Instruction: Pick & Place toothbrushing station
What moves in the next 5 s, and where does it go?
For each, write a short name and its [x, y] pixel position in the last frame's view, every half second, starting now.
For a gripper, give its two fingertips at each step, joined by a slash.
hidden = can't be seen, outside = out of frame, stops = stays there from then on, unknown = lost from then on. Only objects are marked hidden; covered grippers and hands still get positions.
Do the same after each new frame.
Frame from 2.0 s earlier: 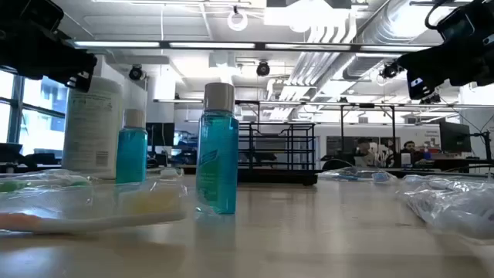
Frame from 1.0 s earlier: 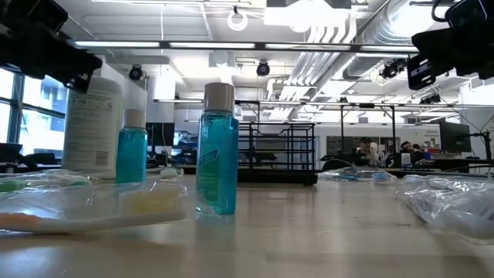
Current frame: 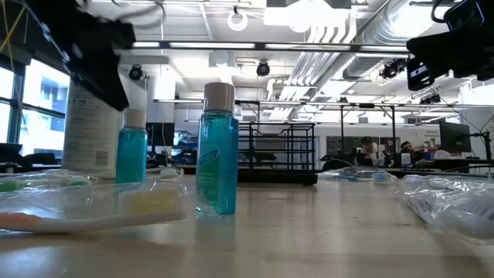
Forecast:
green wrapped toothbrush: [136, 177] [136, 177] [136, 177] [136, 177] [136, 177] [143, 163] [178, 93] [232, 52] [282, 25] [293, 31] [304, 37]
robot's left gripper: [125, 114]/[128, 111] [134, 156]/[140, 155] [128, 172]/[134, 172] [118, 191]/[123, 193] [121, 193]/[122, 193] [119, 174]/[119, 175] [175, 96]/[175, 96] [256, 11]/[256, 10] outside outside [326, 21]/[326, 21]
robot's right gripper: [408, 47]/[407, 47] [408, 56]/[408, 57] [408, 57]/[408, 57] [408, 59]/[408, 59] [408, 60]/[408, 60] [408, 60]/[408, 61] [401, 63]/[400, 63] [393, 10]/[377, 31] [367, 4]/[352, 25] outside/[342, 2] outside/[311, 10]

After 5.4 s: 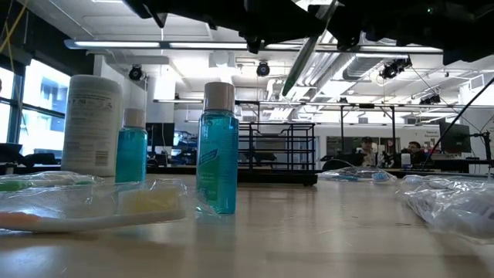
green wrapped toothbrush: [313, 42] [310, 45] [308, 49] [308, 50] [313, 47] [308, 58] [297, 89] [293, 112] [294, 123] [294, 131] [297, 131]
robot's left gripper: [324, 28]/[324, 27] [319, 32]/[320, 32] [317, 36]/[320, 33] [309, 45]/[321, 30] [243, 37]/[247, 22] [183, 54]/[186, 49] [174, 70]/[177, 68] [179, 74]/[182, 65] stops
robot's right gripper: outside/[308, 7] [320, 1]/[310, 12] [315, 9]/[314, 10] [312, 22]/[311, 22] [312, 24]/[312, 24] [300, 42]/[301, 42] [287, 73]/[288, 73] [280, 100]/[281, 100] [280, 111]/[280, 112] [279, 111]/[284, 113] [283, 91]/[294, 95]

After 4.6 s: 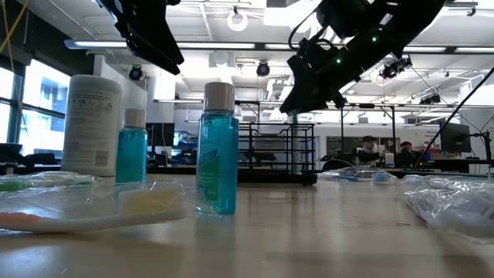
robot's left gripper: [180, 73]/[183, 64] [180, 73]/[183, 64] [179, 74]/[181, 63] [180, 73]/[182, 62] [177, 76]/[176, 60] [161, 49]/[143, 20] [141, 95]/[112, 85] [130, 111]/[138, 94] [123, 117]/[142, 97] [135, 48]/[151, 15] [128, 18]/outside
robot's right gripper: [279, 110]/[285, 113] [285, 83]/[296, 87] [321, 51]/[326, 58] [417, 64]/[396, 86] [433, 70]/[396, 92] [432, 94]/[396, 112] [431, 94]/[396, 113] [426, 96]/[393, 113] stops

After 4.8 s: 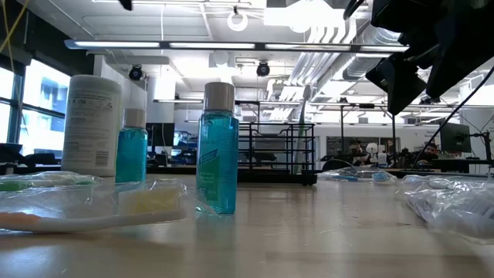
robot's left gripper: [127, 11]/outside [129, 44]/[153, 32] [129, 61]/[156, 57] [126, 72]/[149, 70] [133, 77]/[155, 77] [138, 77]/[156, 77] [98, 74]/[119, 75] [120, 83]/[146, 70] [118, 109]/[148, 104] [120, 120]/[149, 118] [120, 139]/[145, 142]
robot's right gripper: [427, 97]/[392, 113] [429, 97]/[393, 114] [429, 98]/[394, 114] [452, 94]/[408, 112] [460, 92]/[413, 109] [458, 92]/[412, 109] [460, 92]/[413, 109] [457, 87]/[409, 106] stops

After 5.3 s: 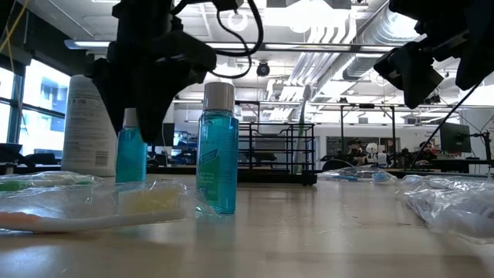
small blue mouthwash bottle: [132, 150] [130, 149] [173, 87] [239, 48] [262, 64] [262, 75] [262, 86] [263, 98] [264, 109] [263, 116] [262, 119]
robot's left gripper: [123, 142]/[143, 144] [127, 151]/[134, 152] [173, 71]/[179, 69] [238, 51]/[245, 46] [262, 59]/[269, 54] [261, 77]/[267, 73] [260, 96]/[266, 93] [261, 101]/[267, 98] [261, 108]/[267, 106] [259, 119]/[265, 117] [258, 119]/[263, 117]
robot's right gripper: [457, 88]/[410, 107] [458, 89]/[410, 107] [457, 88]/[410, 106] [459, 91]/[412, 108] [462, 94]/[414, 111] [468, 100]/[420, 116] stops

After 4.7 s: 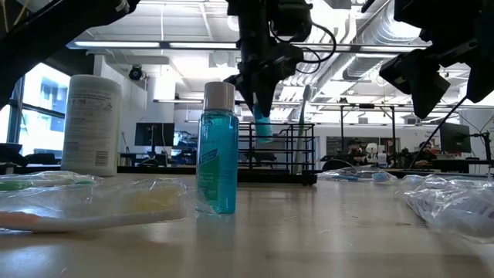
small blue mouthwash bottle: [262, 119] [262, 119] [262, 126] [262, 134] [261, 137] [261, 133] [261, 131] [261, 128] [260, 123] [259, 117] [261, 117]
robot's left gripper: [258, 119]/[263, 117] [259, 121]/[264, 119] [258, 136]/[263, 134] [259, 136]/[265, 135] [259, 136]/[263, 134] [258, 131]/[261, 130] [261, 130]/[262, 128] [259, 130]/[258, 129] [260, 119]/[257, 118] [261, 116]/[257, 114] [262, 115]/[259, 113]
robot's right gripper: [469, 101]/[420, 117] [469, 102]/[420, 117] [469, 102]/[420, 117] [469, 102]/[420, 117] [469, 102]/[420, 117] [470, 102]/[420, 117] [470, 102]/[420, 117] [469, 124]/[421, 133] stops

